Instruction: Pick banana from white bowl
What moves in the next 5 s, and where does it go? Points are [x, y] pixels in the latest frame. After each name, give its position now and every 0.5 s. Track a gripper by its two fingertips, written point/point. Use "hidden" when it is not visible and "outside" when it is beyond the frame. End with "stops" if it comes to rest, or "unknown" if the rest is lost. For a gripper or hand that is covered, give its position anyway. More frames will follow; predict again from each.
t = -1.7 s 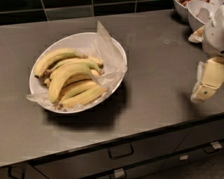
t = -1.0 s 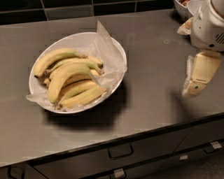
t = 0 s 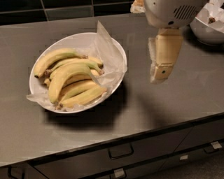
robot gripper: [155, 82]/[132, 10] [134, 83]/[107, 16] [120, 82]/[90, 17] [109, 81]/[77, 15] [97, 83]/[61, 18] [87, 85]/[49, 22] [85, 84]/[49, 25] [82, 85]/[49, 30] [82, 86]/[49, 34] [86, 92]/[58, 41] [86, 92]/[61, 47]

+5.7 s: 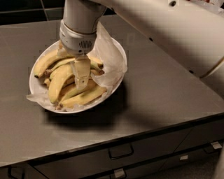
yellow banana: [69, 76] [69, 76] [69, 76] [69, 76] [69, 76] [69, 76] [69, 78] [70, 80] [70, 79] [71, 78] [73, 73]
robot gripper: [81, 89]/[61, 53] [79, 87]/[64, 59] [78, 86]/[64, 60] [78, 85]/[65, 62] [77, 85]/[65, 63] [75, 82]/[65, 63] [75, 81]/[66, 66] [75, 82]/[67, 68] [75, 82]/[67, 67] [76, 80]/[68, 66] [80, 76]/[72, 61]

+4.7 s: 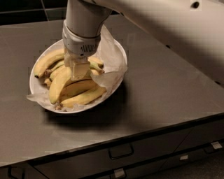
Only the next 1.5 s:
yellow banana: [71, 77] [74, 71] [75, 64] [75, 57]
robot gripper: [76, 80]/[68, 65] [82, 74]/[73, 59] [84, 67]/[75, 51] [83, 59]/[74, 42]

